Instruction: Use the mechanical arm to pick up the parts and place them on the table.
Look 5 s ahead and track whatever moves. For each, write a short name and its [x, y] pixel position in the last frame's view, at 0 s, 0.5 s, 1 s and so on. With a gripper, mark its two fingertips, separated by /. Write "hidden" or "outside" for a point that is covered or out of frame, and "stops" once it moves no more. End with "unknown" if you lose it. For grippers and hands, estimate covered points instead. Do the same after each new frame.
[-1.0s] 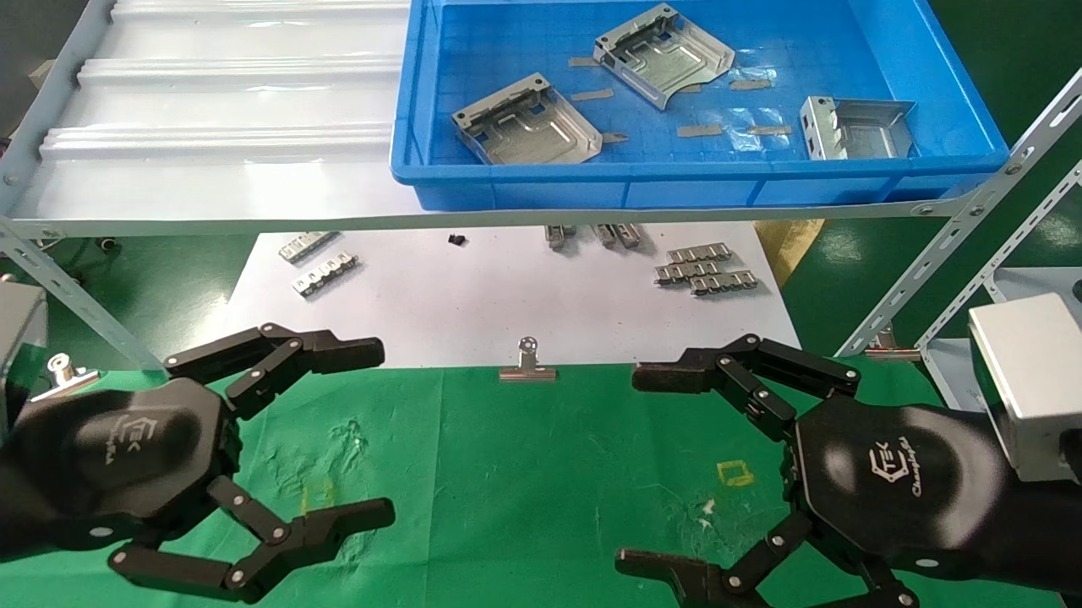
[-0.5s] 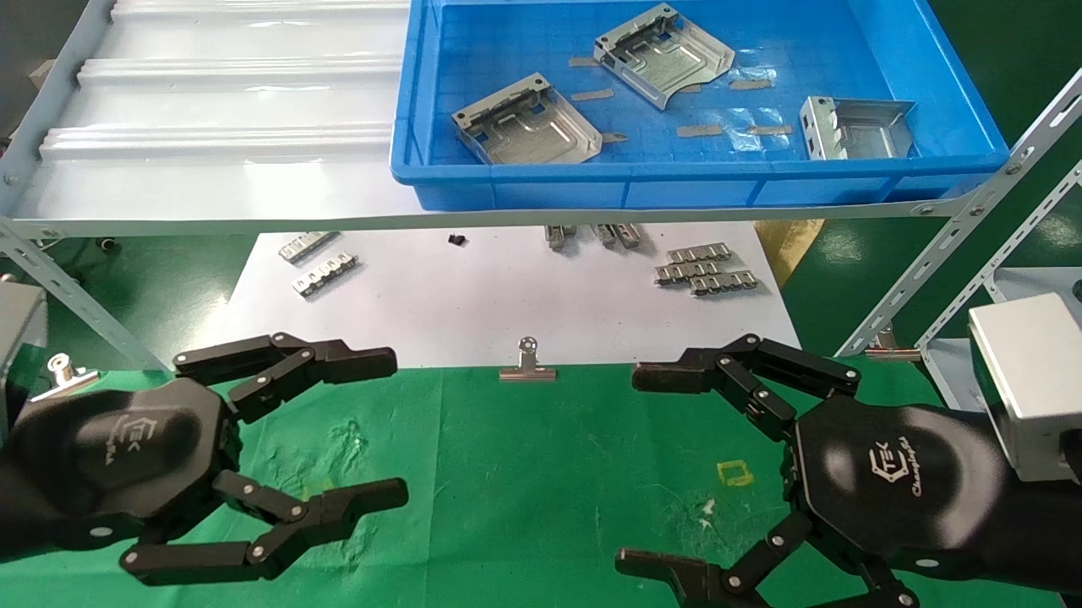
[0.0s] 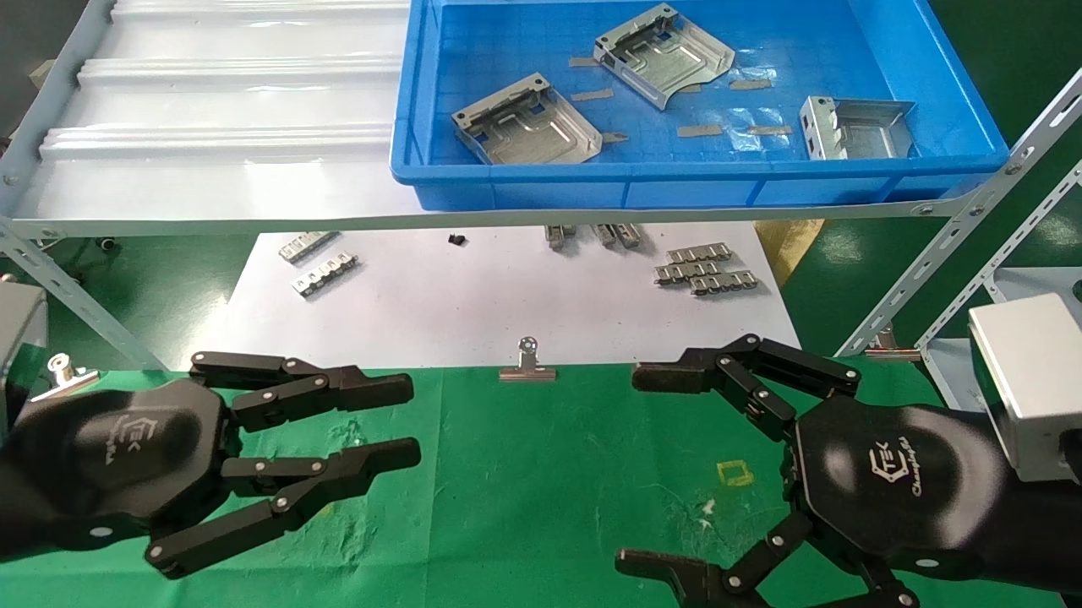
stamped metal bracket: [664, 56] [664, 56] [664, 56] [664, 56] [664, 56] [664, 56] [662, 55] [663, 66] [666, 86] [710, 327] [736, 448]
robot's left gripper: [411, 459]/[410, 389] [416, 432]/[416, 413] [417, 426]/[416, 418] [417, 426]/[416, 418] [416, 435]/[415, 410] [410, 464]/[408, 386] [395, 495]/[394, 365] [389, 503]/[389, 359] stops
robot's right gripper: [638, 580]/[641, 426] [638, 579]/[641, 425] [614, 312]/[644, 215] [603, 86]/[656, 40] [608, 81]/[659, 44] [599, 85]/[633, 61] [604, 92]/[617, 83] [608, 66]/[610, 64] [631, 142]/[632, 138] [699, 413]/[699, 407] [726, 527]/[725, 522]

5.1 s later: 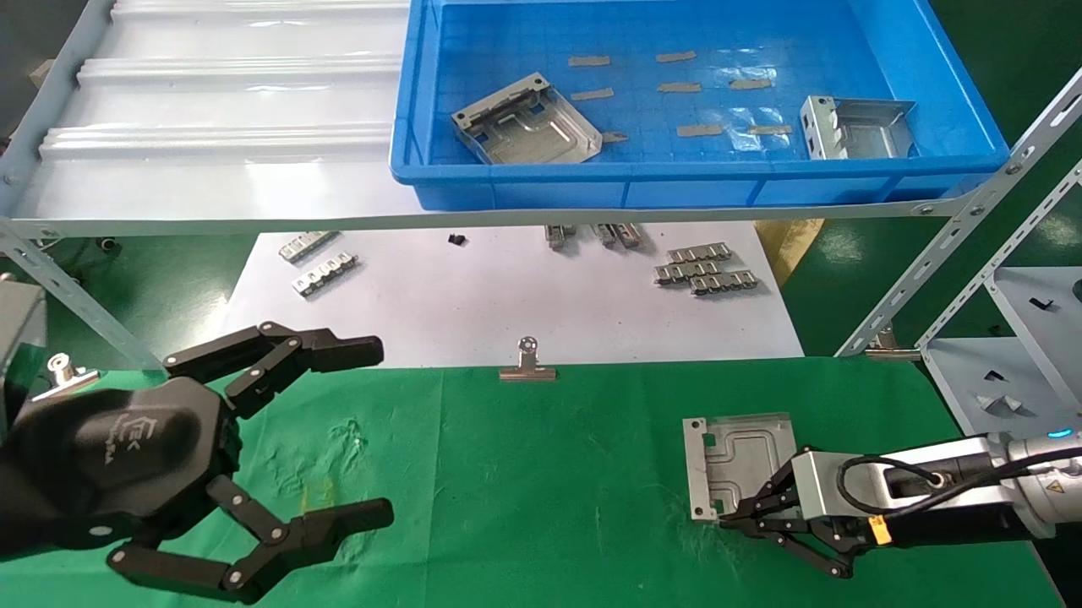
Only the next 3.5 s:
robot's right gripper: [727, 526]/[726, 522] [722, 517]/[721, 513] [745, 516]/[744, 512] [722, 489]/[721, 472] [705, 441]/[710, 394] [691, 453]/[699, 382] [661, 456]/[673, 373] [645, 467]/[657, 372]

